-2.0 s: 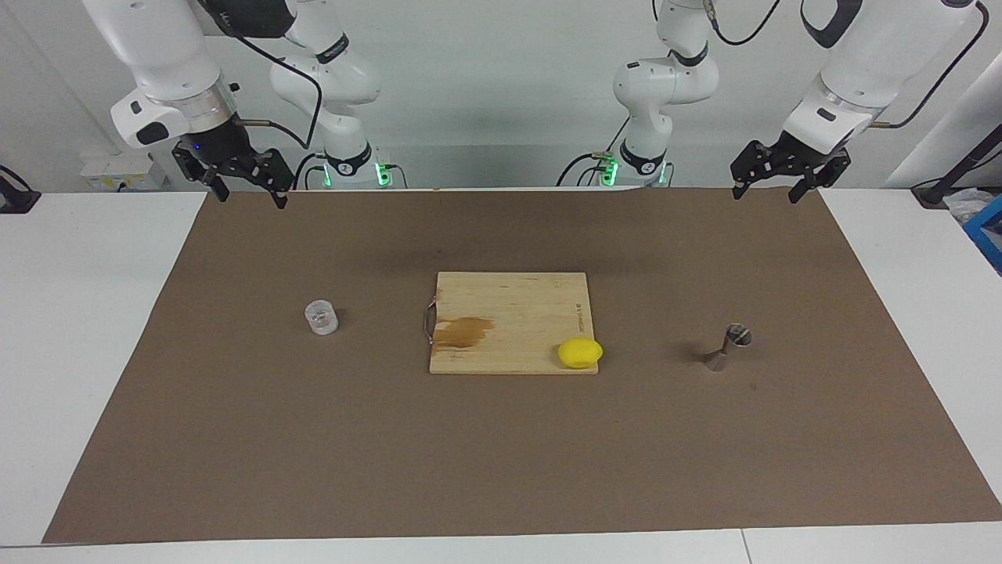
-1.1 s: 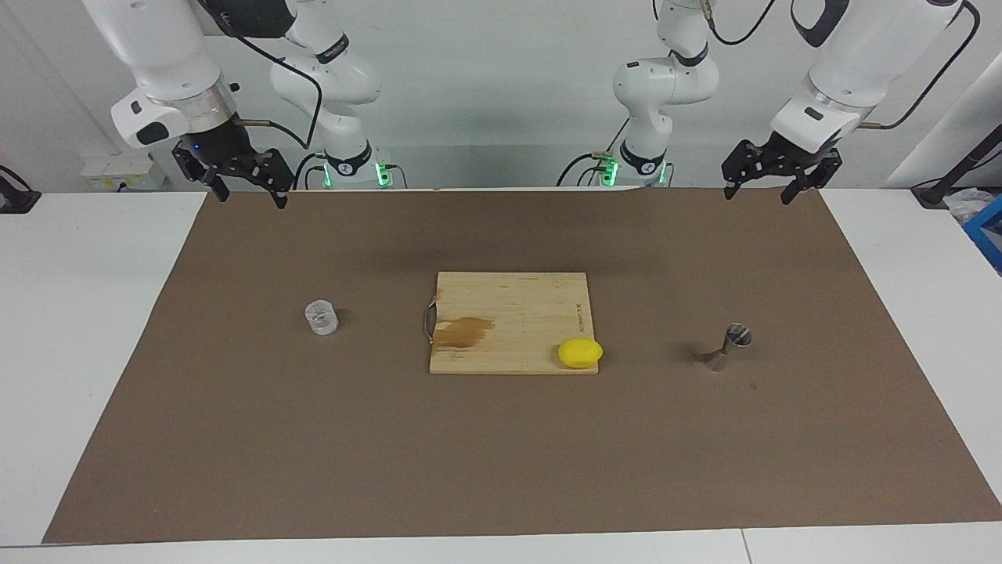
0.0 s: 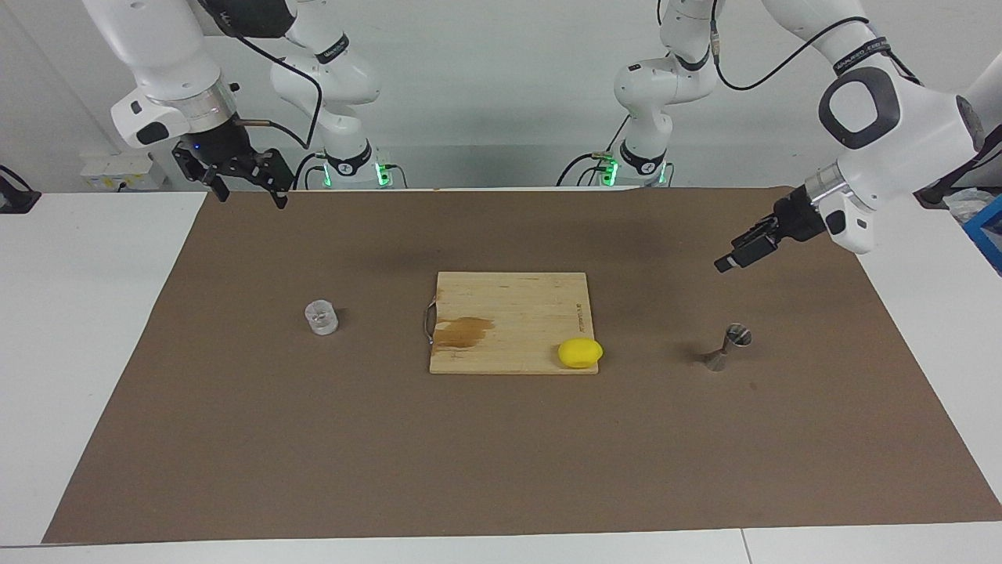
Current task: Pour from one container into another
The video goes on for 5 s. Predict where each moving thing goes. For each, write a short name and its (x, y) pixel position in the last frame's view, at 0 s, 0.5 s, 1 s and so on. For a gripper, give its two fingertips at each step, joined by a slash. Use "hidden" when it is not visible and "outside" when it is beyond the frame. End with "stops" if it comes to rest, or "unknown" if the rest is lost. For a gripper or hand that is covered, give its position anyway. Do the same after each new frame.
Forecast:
metal jigger: (728, 348) (728, 348) (728, 348) (728, 348) (728, 348) (728, 348) (728, 348) (727, 348) (724, 349) (661, 349) (570, 336)
robot's left gripper: (721, 266)/(736, 247) (762, 308)/(736, 274) (780, 336)/(740, 303) (767, 346)/(729, 313) (758, 351)/(719, 319) (751, 350)/(720, 324) (750, 349)/(723, 327) (746, 348)/(726, 331) (746, 349)/(726, 332) (689, 352)/(669, 332) (585, 337)/(569, 316)

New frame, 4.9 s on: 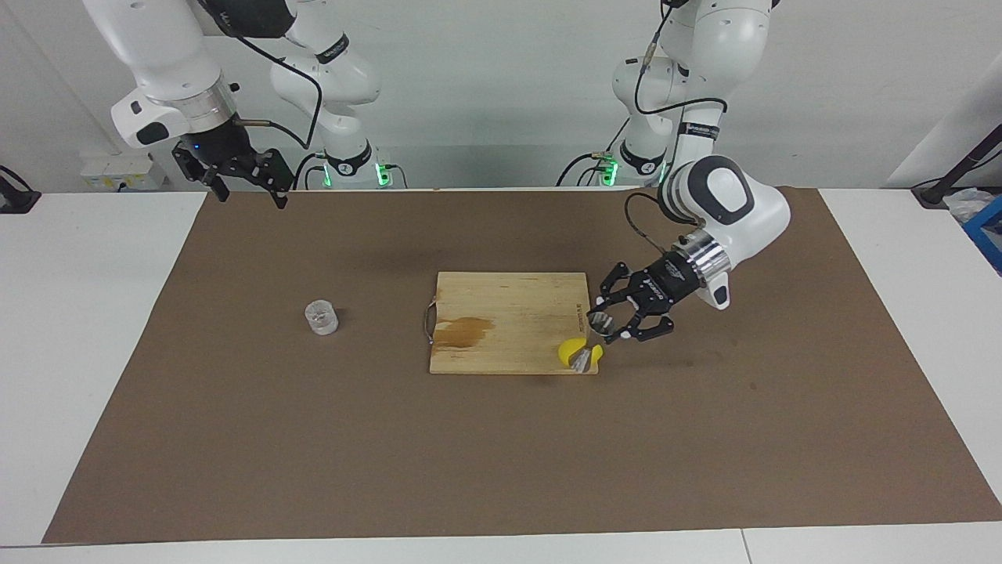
metal jigger: (590, 342) (514, 321) (465, 310) (459, 314) stops
robot's left gripper: (608, 341)/(591, 319) (525, 321)/(510, 301) (471, 307)/(458, 288) (464, 313)/(451, 295) (464, 319)/(451, 301) (464, 320)/(451, 302) (469, 323)/(449, 295) (469, 321)/(444, 287) (469, 308)/(445, 274) (577, 336)/(544, 310) (699, 350)/(667, 328)
robot's right gripper: (227, 197)/(281, 204) (227, 197)/(281, 204) (233, 192)/(278, 211) (250, 211)/(267, 243) (266, 248)/(261, 289) (284, 278)/(276, 320) (301, 290)/(296, 329) (315, 302)/(312, 339) (322, 302)/(318, 339) (329, 303)/(327, 339) (328, 314)/(327, 333)

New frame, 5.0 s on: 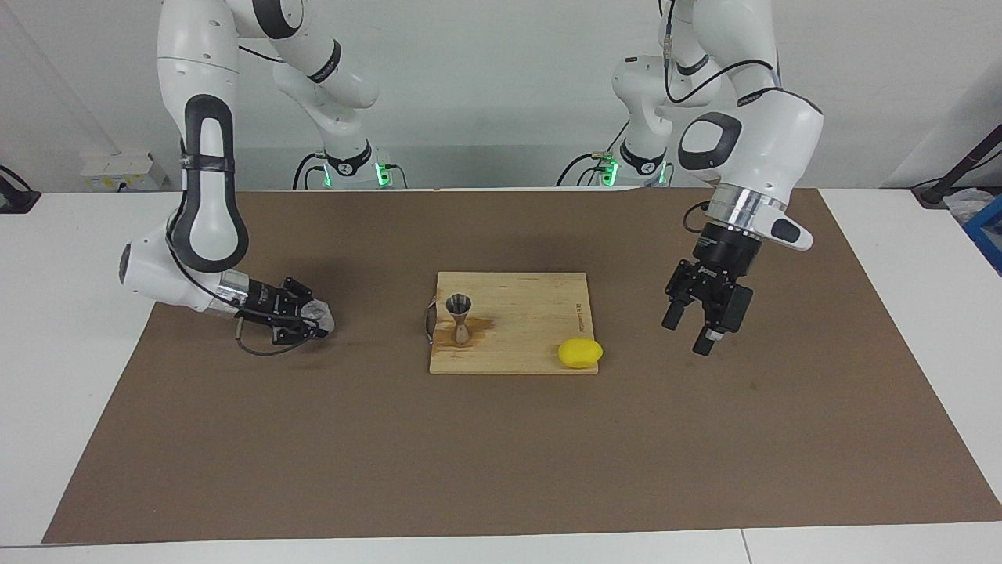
small clear cup: (318, 316) (337, 312) (381, 310) (412, 308) (425, 307) stops
robot's left gripper: (700, 350)/(669, 328) (742, 333)/(739, 309) (728, 295)/(764, 282) (738, 241)/(786, 240) (739, 202)/(791, 203) stops
robot's right gripper: (328, 314)/(327, 333) (349, 308)/(346, 330) (387, 308)/(384, 331) (412, 307)/(411, 330) (423, 306)/(423, 328) (429, 306)/(431, 327) stops

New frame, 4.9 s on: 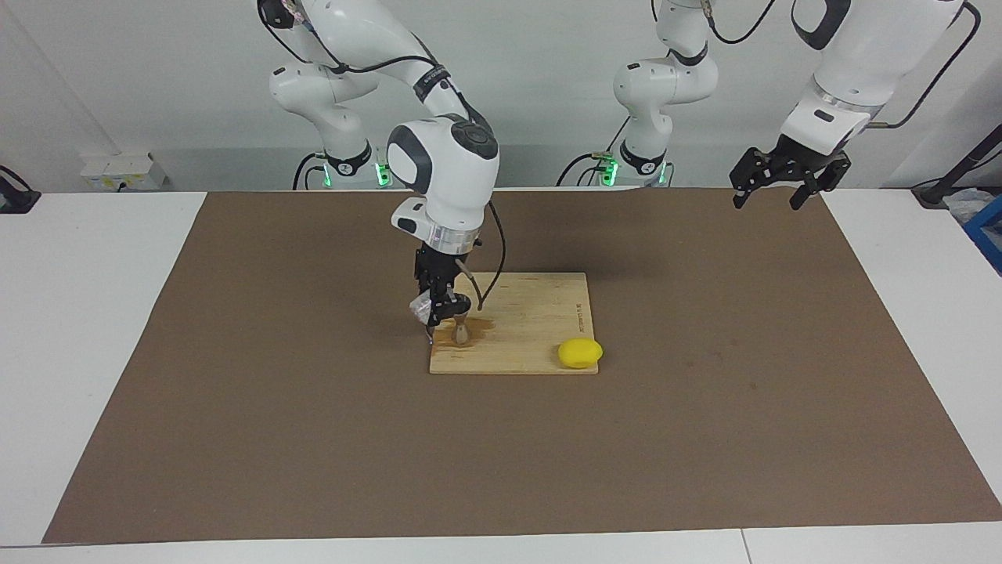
small clear cup: (426, 306) (427, 305) (427, 305) (420, 305) (385, 310) (354, 313) (338, 313) (327, 313) stops
robot's right gripper: (423, 305)/(433, 324) (427, 304)/(436, 322) (434, 298)/(441, 317) (424, 302)/(426, 323) (392, 310)/(391, 332) (361, 312)/(358, 334) (348, 310)/(345, 330) (339, 311)/(336, 331) (323, 304)/(312, 339) (295, 296)/(282, 331) (288, 274)/(287, 306)

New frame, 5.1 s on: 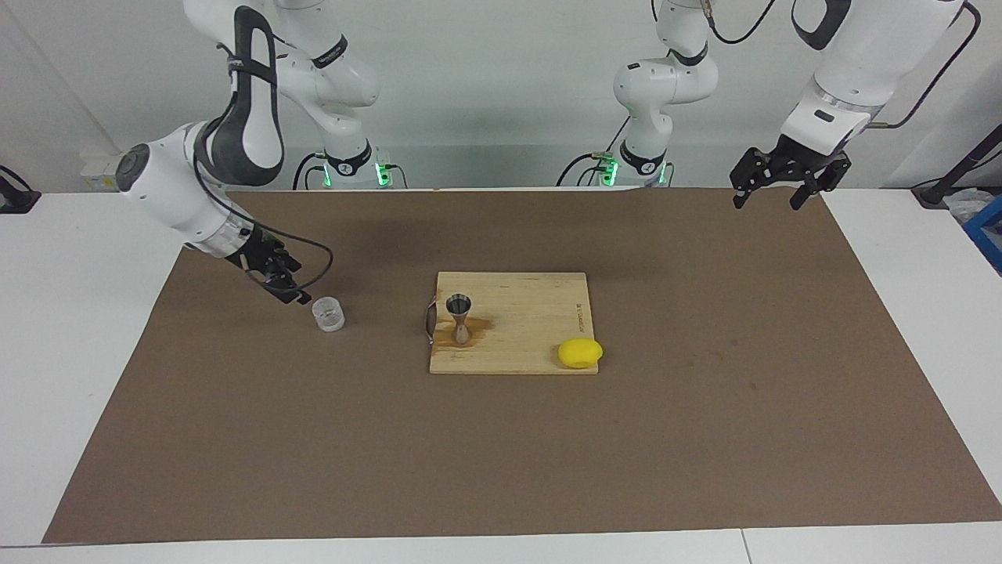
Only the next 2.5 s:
robot's right gripper: (297, 271)/(306, 300) (324, 265)/(359, 282) (291, 254)/(339, 261) (264, 219)/(319, 224) stops

